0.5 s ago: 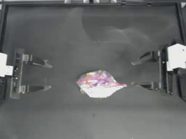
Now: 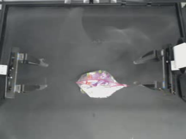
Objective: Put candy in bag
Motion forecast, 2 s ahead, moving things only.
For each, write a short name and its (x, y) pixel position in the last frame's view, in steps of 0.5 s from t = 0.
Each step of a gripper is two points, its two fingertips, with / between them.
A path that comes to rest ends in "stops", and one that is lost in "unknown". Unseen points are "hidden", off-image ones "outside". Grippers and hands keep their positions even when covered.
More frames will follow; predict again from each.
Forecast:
left gripper: (48, 66)/(47, 86) (45, 65)/(44, 85) (41, 64)/(40, 84) (37, 62)/(36, 82) (34, 62)/(33, 82)
right gripper: (134, 63)/(134, 83) (137, 61)/(137, 82) (141, 60)/(141, 80) (143, 60)/(142, 80) (146, 59)/(146, 79)

